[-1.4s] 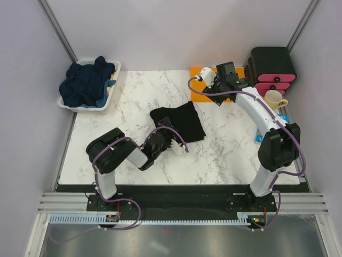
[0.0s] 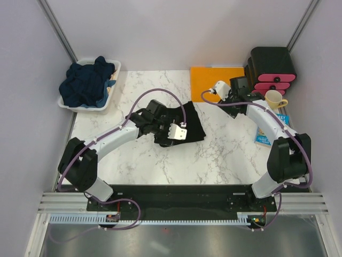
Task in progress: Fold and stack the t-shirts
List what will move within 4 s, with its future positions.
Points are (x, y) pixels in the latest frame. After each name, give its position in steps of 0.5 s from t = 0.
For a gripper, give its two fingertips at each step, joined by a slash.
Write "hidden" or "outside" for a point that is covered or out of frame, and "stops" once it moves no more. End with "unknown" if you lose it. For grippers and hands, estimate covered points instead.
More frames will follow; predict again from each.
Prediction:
black folded t-shirt: (180, 123) (180, 123) (180, 123) (180, 121) (152, 105) (146, 93) (143, 91) (140, 89) (137, 88)
robot's left gripper: (173, 125)/(170, 140) (181, 131)/(178, 147) (181, 131)/(181, 143) (181, 134)/(181, 134) (156, 115)/(156, 115) (147, 103)/(147, 103) (134, 93)/(134, 93) (137, 92)/(134, 102) (134, 90)/(136, 106)
robot's right gripper: (232, 112)/(240, 102) (247, 102)/(257, 93) (246, 98)/(257, 90) (246, 97)/(257, 88) (244, 97)/(255, 88) (242, 97)/(254, 89) (240, 98)/(251, 90) (237, 97)/(248, 89) (234, 100)/(245, 91)

